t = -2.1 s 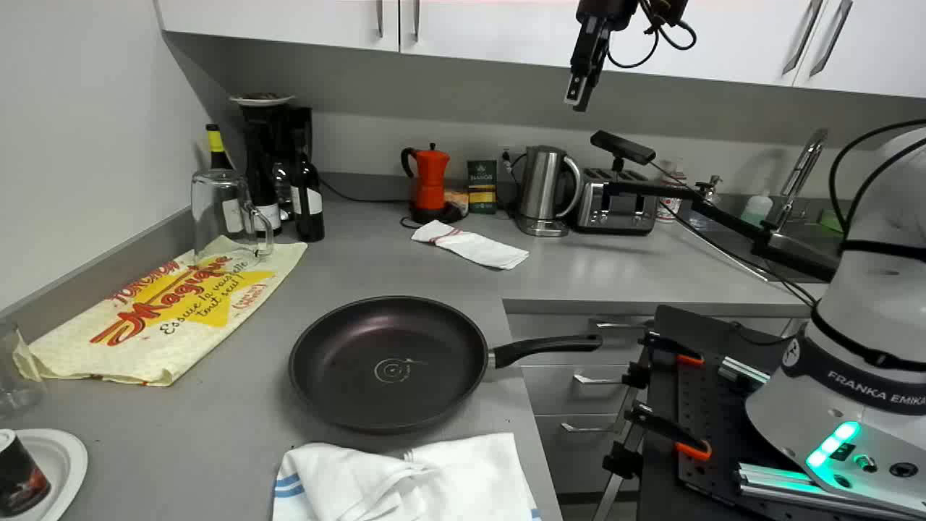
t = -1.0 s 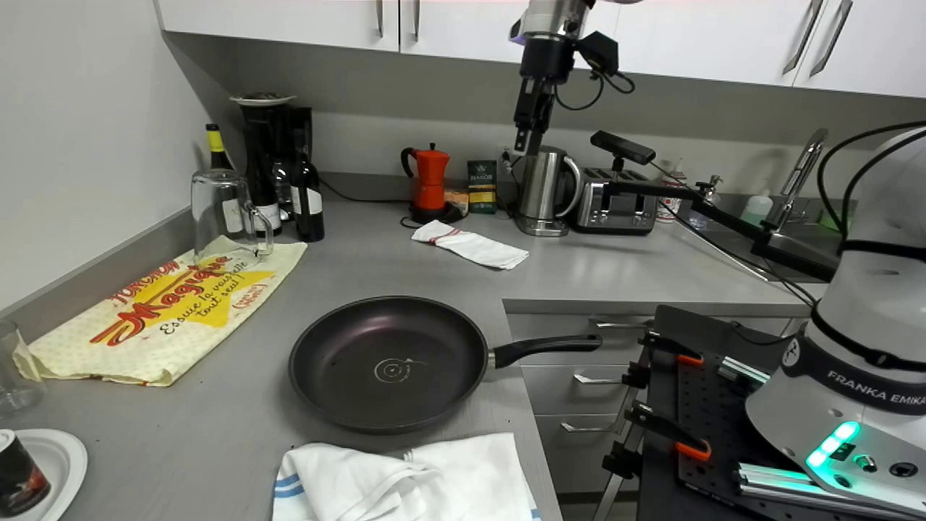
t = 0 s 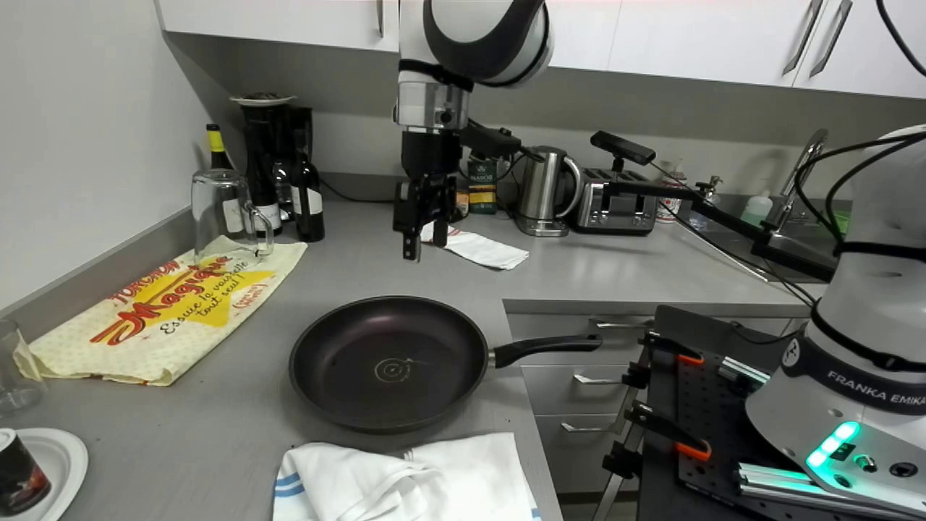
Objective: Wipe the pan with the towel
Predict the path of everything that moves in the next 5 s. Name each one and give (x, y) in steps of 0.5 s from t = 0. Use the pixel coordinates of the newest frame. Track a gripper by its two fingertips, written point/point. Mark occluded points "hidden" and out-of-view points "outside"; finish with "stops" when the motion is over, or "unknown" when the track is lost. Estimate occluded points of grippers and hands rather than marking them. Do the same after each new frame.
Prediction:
white towel with blue stripes: (365, 493) (365, 493) (365, 493) (365, 493) (365, 493) (365, 493) (365, 493) (365, 492) (363, 479) (360, 422) (377, 313)
gripper: (439, 244)/(413, 260) (424, 307)/(393, 339) (387, 354)/(351, 396) (391, 402)/(357, 452) (389, 441)/(356, 507) (380, 457)/outside (383, 454)/(358, 518) (378, 473)/(366, 502) (370, 470)/(365, 481) (360, 404)/(354, 414) (375, 283)/(370, 287)

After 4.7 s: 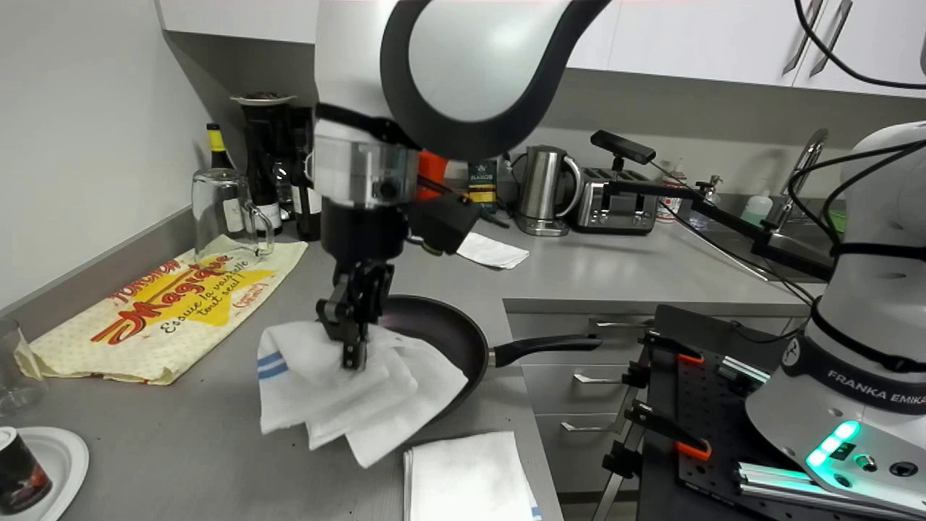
white towel with blue stripes: (359, 385) (386, 284) (404, 292) (405, 328) (407, 363) (401, 377) (399, 386) (402, 391) (404, 393) (404, 390) (403, 374)
gripper: (359, 361)/(353, 369) (386, 264)/(381, 268) (404, 273)/(398, 275) (408, 309)/(402, 311) (405, 343)/(400, 346) (398, 361)/(392, 364) (398, 377)/(393, 380) (403, 384)/(398, 388) (419, 397)/(414, 402) (419, 392)/(416, 398) (415, 365)/(412, 370)

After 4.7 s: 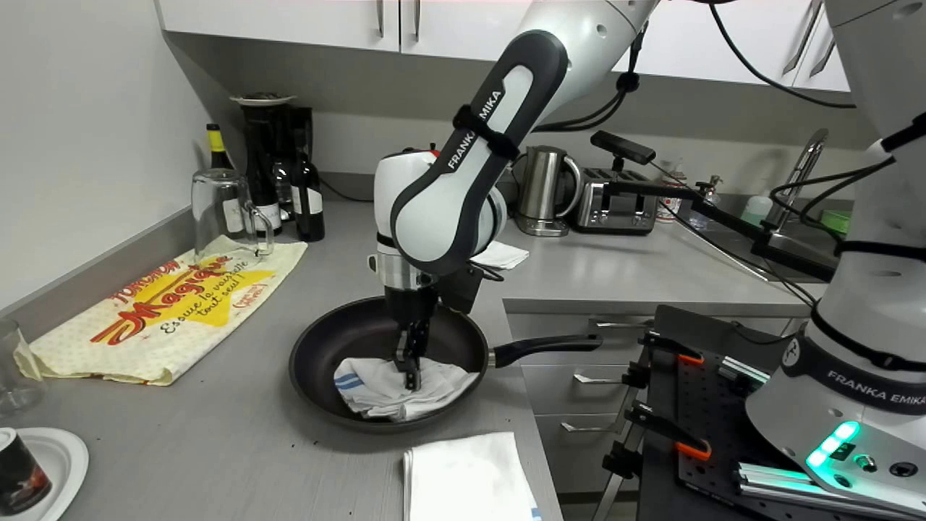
white towel with blue stripes: (404, 389) (403, 361) (402, 333) (394, 321) (382, 302) (380, 307) (354, 321) (346, 383) (359, 454) (363, 487) (358, 500)
gripper: (416, 382)/(414, 388) (415, 348)/(413, 353) (408, 326)/(407, 332) (399, 312)/(399, 319) (387, 283)/(387, 290) (386, 289)/(385, 297) (357, 284)/(357, 293) (357, 354)/(356, 365) (371, 424)/(370, 436) (374, 471)/(373, 484) (370, 489)/(369, 504)

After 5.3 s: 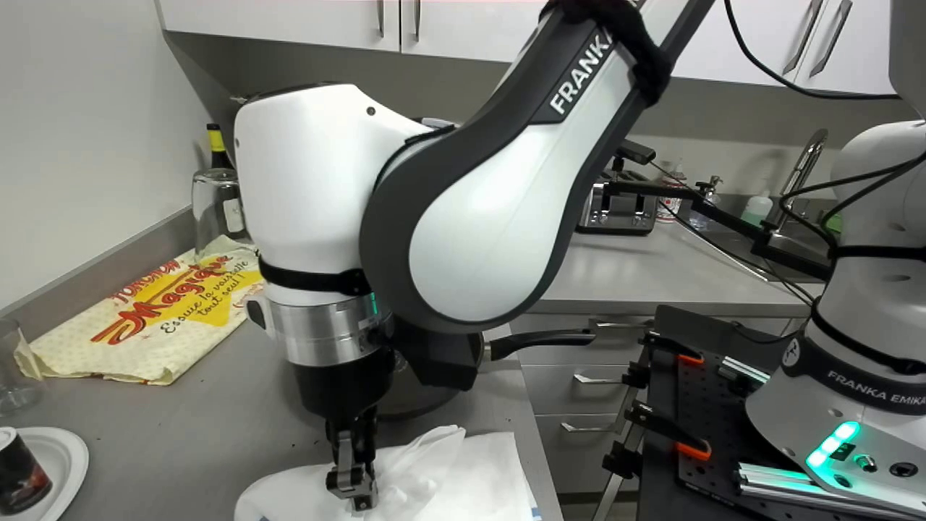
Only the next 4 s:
gripper: (366, 483)/(364, 502) (366, 451)/(359, 510) (366, 410)/(351, 477) (422, 340)/(412, 381) (486, 277)/(478, 301) (511, 221)/(503, 236) (571, 200)/(578, 213) (570, 205)/(577, 218) unknown

